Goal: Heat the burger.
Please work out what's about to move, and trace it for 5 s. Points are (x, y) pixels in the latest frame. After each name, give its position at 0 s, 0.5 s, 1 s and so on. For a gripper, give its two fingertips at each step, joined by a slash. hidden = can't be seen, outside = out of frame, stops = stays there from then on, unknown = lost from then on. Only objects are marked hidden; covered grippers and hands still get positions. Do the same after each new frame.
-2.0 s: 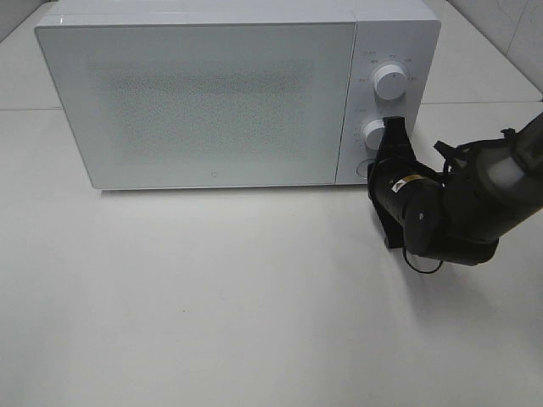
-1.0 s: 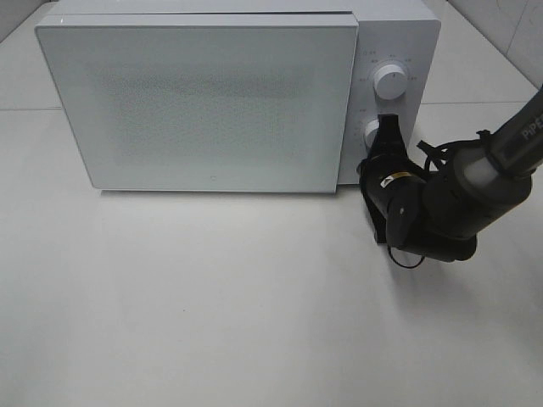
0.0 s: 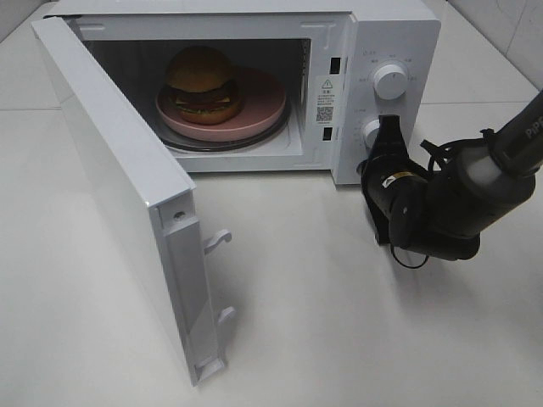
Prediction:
right gripper: (367, 165)/(367, 171) (375, 168)/(376, 174) (383, 171)/(385, 177) (396, 171)/(399, 179) (429, 159)/(435, 178) outside outside outside outside outside outside

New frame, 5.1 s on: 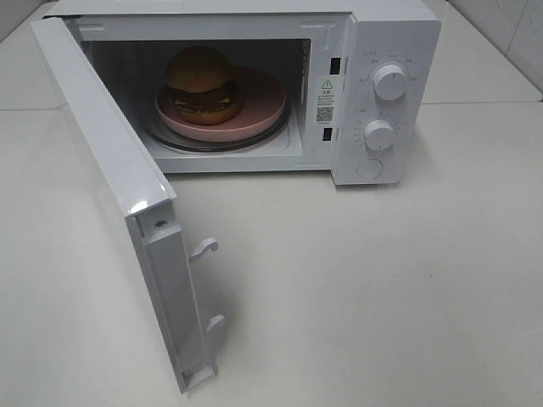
right gripper: outside outside (462, 216)/(473, 231) (419, 184)/(422, 221) (350, 137)/(344, 203) (299, 124)/(295, 183) (248, 110)/(245, 164) (231, 106)/(227, 159) (220, 107)/(213, 156) (220, 124)/(212, 167) (219, 129)/(213, 157)

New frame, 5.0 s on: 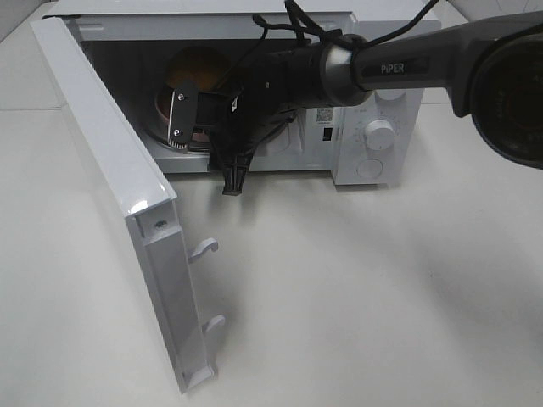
pink plate: (221, 104) (227, 114) (222, 121) (230, 127) (238, 134) (246, 140) (321, 162) (396, 184) (471, 206) (541, 212) hidden
burger: (203, 86) (205, 94) (198, 103) (204, 111) (211, 119) (218, 126) (295, 140) (371, 155) (448, 169) (541, 172) hidden
right gripper: (219, 129)/(213, 157) (221, 138)/(218, 151) (225, 144)/(222, 160) (242, 153)/(240, 168) (259, 161)/(259, 176) (277, 170)/(277, 183) (352, 205)/(352, 222) (428, 240)/(427, 261) (504, 275)/(502, 299) outside outside

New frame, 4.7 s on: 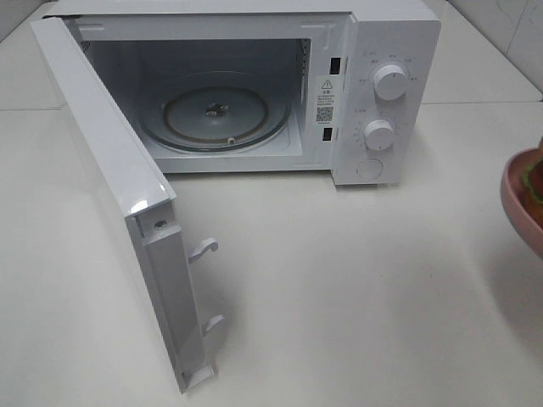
right gripper: outside outside outside (512, 291)/(520, 315) (496, 282)/(500, 305) (485, 275)/(490, 298) (478, 263)/(485, 285) (482, 250)/(490, 272) outside outside outside

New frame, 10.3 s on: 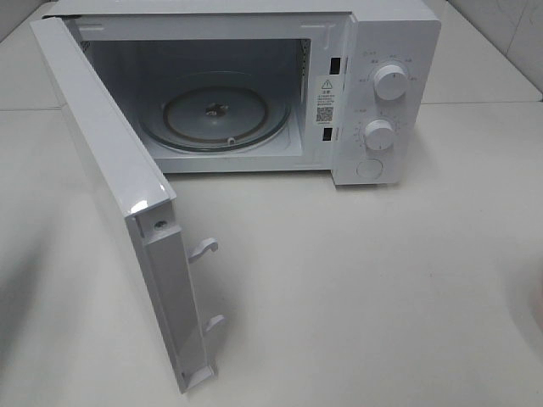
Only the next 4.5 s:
white microwave door: (118, 190) (118, 190) (174, 168) (204, 122) (205, 112) (204, 107) stops
left gripper: outside (53, 119)/(57, 157) (94, 113)/(103, 145) (174, 93)/(187, 121) (235, 89)/(257, 115) (273, 90)/(299, 116) (289, 89)/(321, 114) (290, 171)/(306, 190) (253, 263)/(247, 273) (99, 173)/(89, 185)

